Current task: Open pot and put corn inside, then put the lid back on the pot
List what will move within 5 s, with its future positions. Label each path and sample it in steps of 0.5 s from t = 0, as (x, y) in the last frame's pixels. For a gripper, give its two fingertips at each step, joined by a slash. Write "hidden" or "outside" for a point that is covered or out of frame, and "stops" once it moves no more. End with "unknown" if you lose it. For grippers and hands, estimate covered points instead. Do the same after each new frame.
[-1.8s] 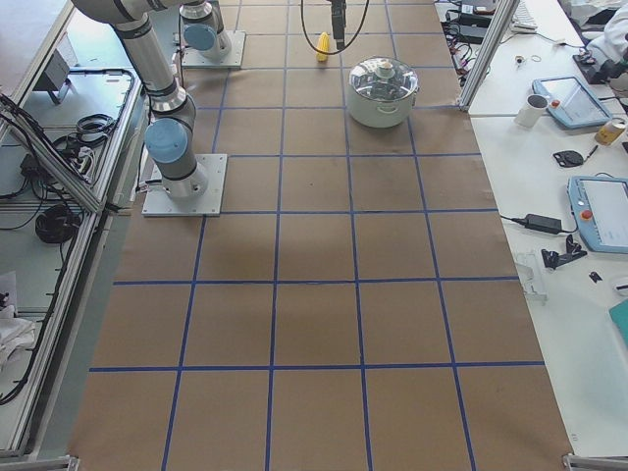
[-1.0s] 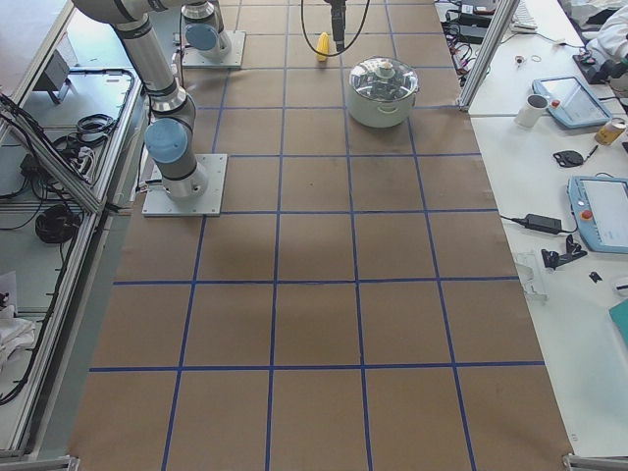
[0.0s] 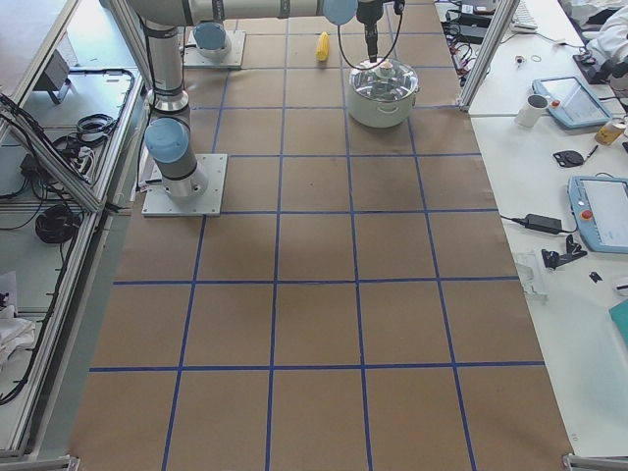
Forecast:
glass pot lid: (384, 78) (384, 78) (384, 78) (384, 78) (384, 78) (384, 78) (384, 79) (384, 79) (381, 70) (378, 57) (352, 53)
yellow corn cob: (323, 46) (323, 46) (323, 46) (323, 46) (323, 46) (323, 46) (323, 46) (323, 46) (324, 44) (326, 40) (334, 12)
robot's left gripper: outside/(333, 4) (317, 17)/(338, 18) (318, 30)/(338, 31) (316, 37)/(335, 39) (313, 42)/(333, 45) (315, 47)/(335, 50) (315, 51)/(334, 53) (315, 52)/(334, 55) (317, 54)/(331, 56) (320, 50)/(329, 51) (327, 24)/(336, 25)
robot's right gripper: (372, 46)/(374, 64) (380, 57)/(382, 73) (385, 65)/(388, 80) (387, 67)/(390, 81) (387, 67)/(390, 80) (388, 68)/(390, 80) (388, 69)/(389, 79) (388, 70)/(389, 79) (389, 65)/(390, 74) (382, 45)/(383, 54) (359, 38)/(359, 47)

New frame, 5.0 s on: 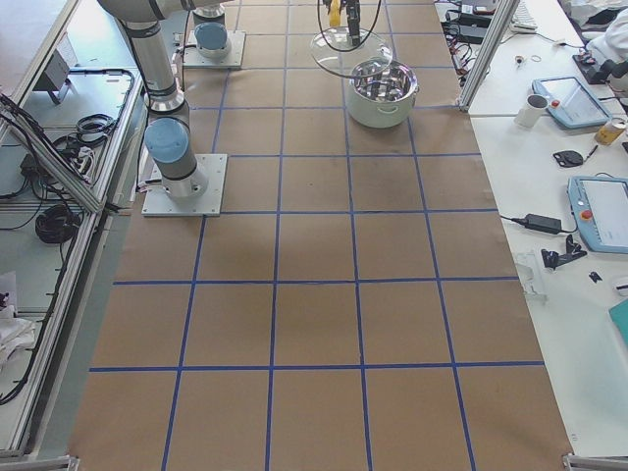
glass pot lid: (351, 53) (340, 53) (334, 53) (333, 53) (334, 54) (335, 55) (335, 55) (336, 55) (336, 55) (339, 56) (356, 59)
yellow corn cob: (335, 12) (355, 5) (370, 13) (380, 33) (384, 51) (385, 64) (385, 68) (385, 74) (382, 83) (380, 91) (380, 91)
robot's left gripper: (327, 24)/(336, 24) (348, 7)/(355, 6) (363, 19)/(371, 18) (375, 42)/(383, 39) (382, 60)/(390, 58) (380, 69)/(388, 67) (380, 74)/(388, 72) (380, 80)/(388, 78) (373, 78)/(395, 73) (373, 64)/(398, 58) (373, 25)/(398, 19)
robot's right gripper: (358, 38)/(358, 47) (343, 38)/(343, 47) (338, 39)/(338, 48) (339, 39)/(339, 48) (339, 39)/(340, 48) (341, 41)/(341, 50) (341, 40)/(341, 49) (341, 40)/(341, 49) (341, 40)/(341, 49) (342, 41)/(342, 50) (361, 44)/(361, 53)

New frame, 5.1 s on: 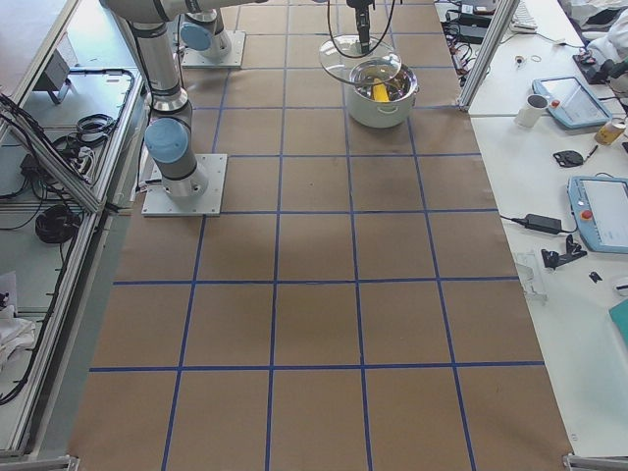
glass pot lid: (360, 60) (369, 58) (376, 58) (376, 65) (380, 70) (382, 74) stops
robot's left gripper: (373, 15)/(397, 9) outside outside outside outside outside outside stops
robot's right gripper: (365, 45)/(366, 53) (376, 44)/(377, 52) (380, 46)/(381, 54) (380, 57)/(381, 65) (386, 63)/(387, 71) (387, 65)/(388, 74) stops

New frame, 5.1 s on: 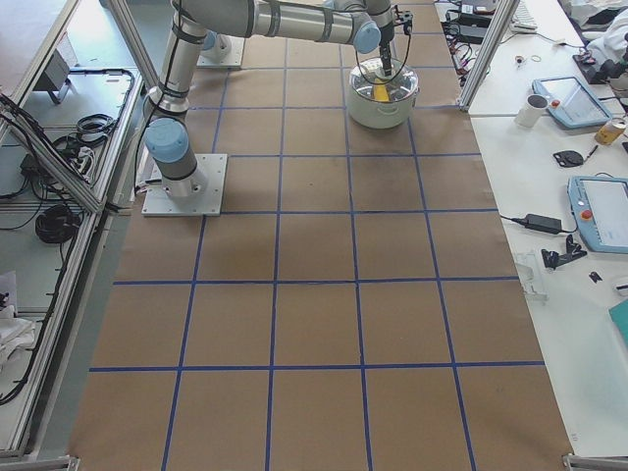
robot's right gripper: (388, 70)/(389, 78) (388, 71)/(389, 79) (387, 73)/(388, 82) (386, 67)/(388, 82) (384, 60)/(385, 75) (361, 51)/(358, 68) (340, 40)/(335, 57) (336, 37)/(335, 53) (337, 31)/(339, 48) stops

